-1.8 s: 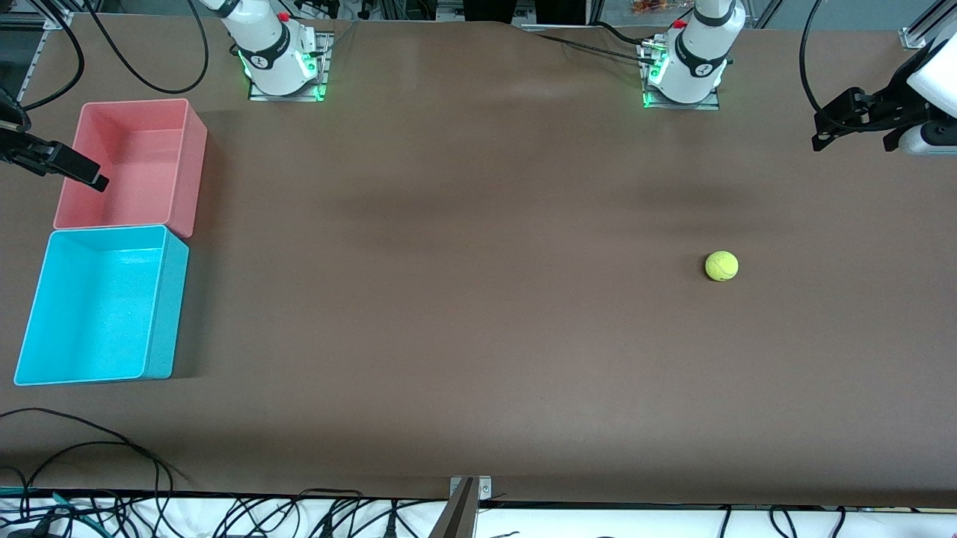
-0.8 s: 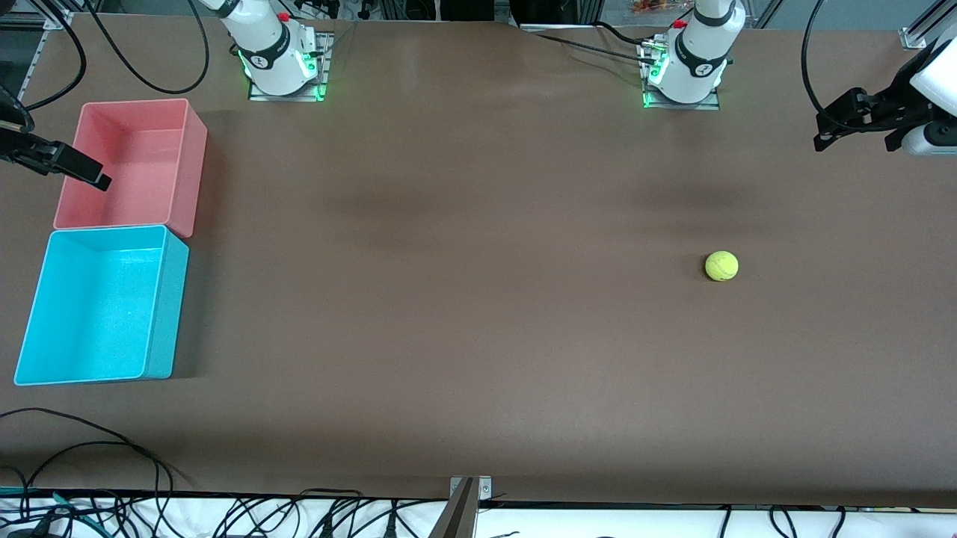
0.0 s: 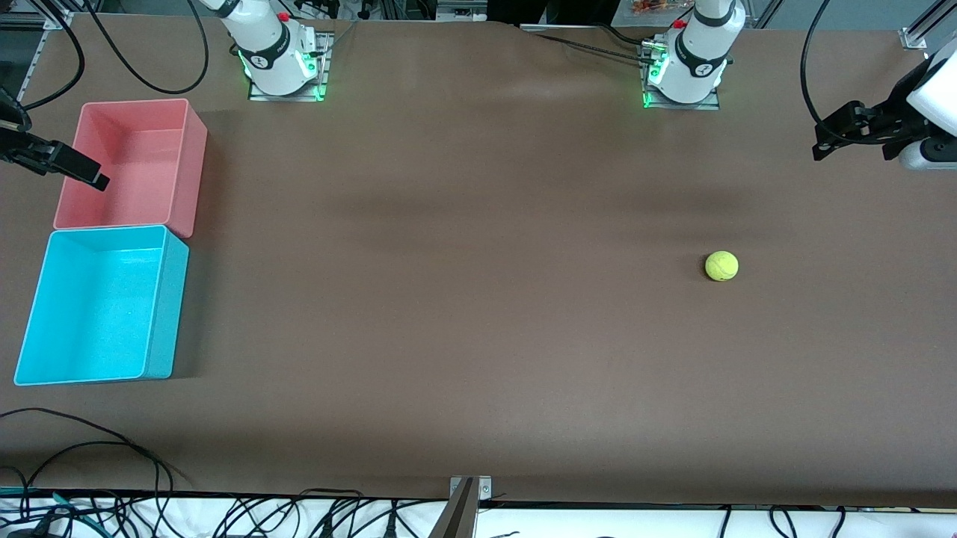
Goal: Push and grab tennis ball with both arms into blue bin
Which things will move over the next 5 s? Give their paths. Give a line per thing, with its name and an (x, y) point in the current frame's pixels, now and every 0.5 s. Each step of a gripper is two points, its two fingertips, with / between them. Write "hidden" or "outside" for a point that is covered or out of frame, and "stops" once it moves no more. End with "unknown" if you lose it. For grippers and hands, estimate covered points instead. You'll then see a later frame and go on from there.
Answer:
robot's left gripper: (817, 153)/(880, 153) (803, 170)/(861, 168) (778, 184)/(831, 183) (763, 187)/(814, 185) (767, 203)/(816, 201) (757, 215)/(804, 213) (751, 222)/(795, 219) (741, 234)/(784, 232) (732, 242)/(771, 240) (748, 241)/(756, 244) (759, 245)/(759, 245)
robot's right gripper: (49, 171)/(103, 185) (48, 171)/(102, 185) (48, 171)/(102, 185) (48, 171)/(102, 185) (48, 171)/(102, 185) (39, 169)/(93, 185) (31, 168)/(84, 184) (31, 168)/(85, 184) (32, 168)/(86, 184) (38, 167)/(93, 182) (50, 163)/(107, 174)

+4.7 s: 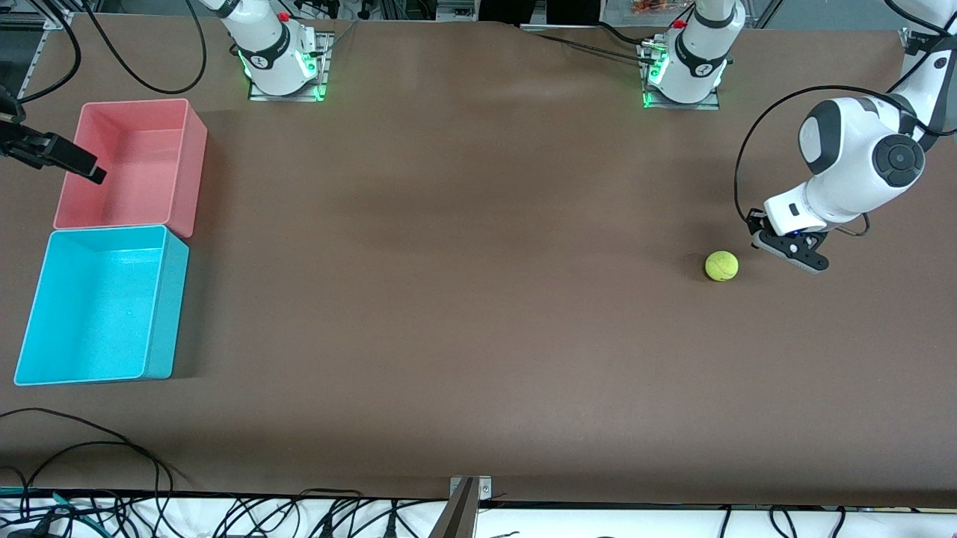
yellow tennis ball: (721, 266) (721, 266) (721, 266) (721, 266) (721, 266) (663, 267) (604, 267) (544, 268) (480, 271) (426, 275) (386, 279)
robot's left gripper: (754, 243)/(754, 243) (759, 248)/(759, 248) (754, 258)/(754, 259) (753, 265)/(754, 266) (751, 268)/(751, 269) (712, 270)/(712, 271) (682, 276)/(682, 276) (694, 277)/(695, 278) (706, 277)/(707, 279) (735, 259)/(744, 284) (761, 249)/(782, 289)
robot's right gripper: (45, 165)/(100, 178) (54, 163)/(112, 173) (64, 164)/(121, 174) (68, 168)/(125, 177) (76, 180)/(132, 189) (77, 179)/(133, 188) (82, 179)/(138, 187) (88, 180)/(145, 187) (98, 172)/(155, 178) (171, 177)/(227, 174) (252, 216)/(300, 210)

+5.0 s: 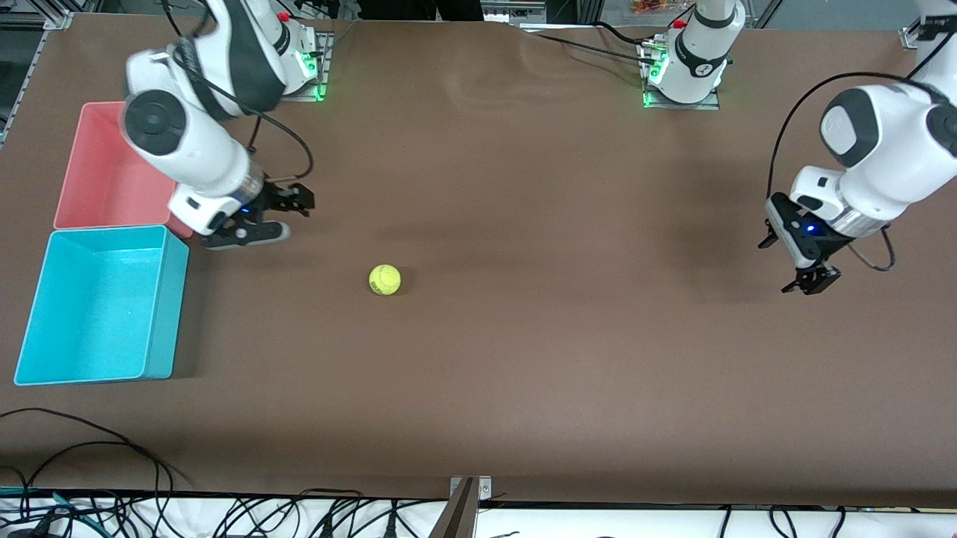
yellow tennis ball: (384, 279) (357, 284) (354, 287) (351, 290) (329, 289) (274, 280) (189, 255) (137, 243) (139, 254) (150, 259) (157, 263)
robot's left gripper: (763, 249)/(784, 289) (803, 223)/(835, 263) (829, 175)/(873, 216) (836, 134)/(894, 166) (805, 110)/(863, 114) (815, 133)/(872, 129) (815, 137)/(877, 131) (824, 137)/(885, 131) (816, 134)/(878, 130) stops
robot's right gripper: (256, 218)/(303, 212) (309, 268)/(350, 260) (325, 287)/(363, 279) (329, 291)/(365, 283) (334, 298)/(360, 293) (264, 286)/(293, 278) (170, 259)/(198, 248) (130, 246)/(156, 233) (135, 258)/(156, 243) (137, 264)/(157, 248) (122, 271)/(153, 248)

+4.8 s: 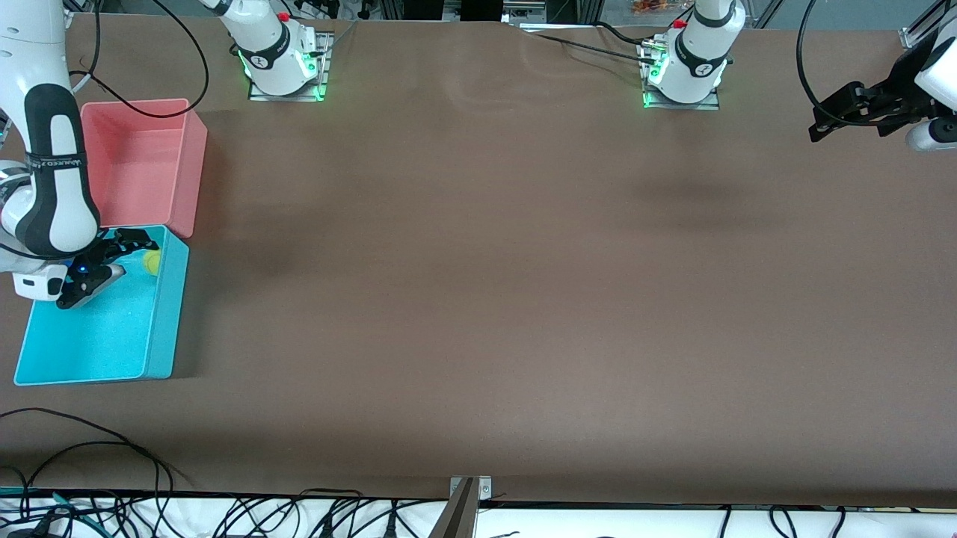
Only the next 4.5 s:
robot's right gripper: (125, 269)/(155, 246) (117, 264)/(147, 243) (83, 255)/(129, 238) (92, 235)/(148, 226) (99, 224)/(158, 219) (75, 217)/(135, 212) (70, 205)/(129, 205) (64, 186)/(122, 188) stops

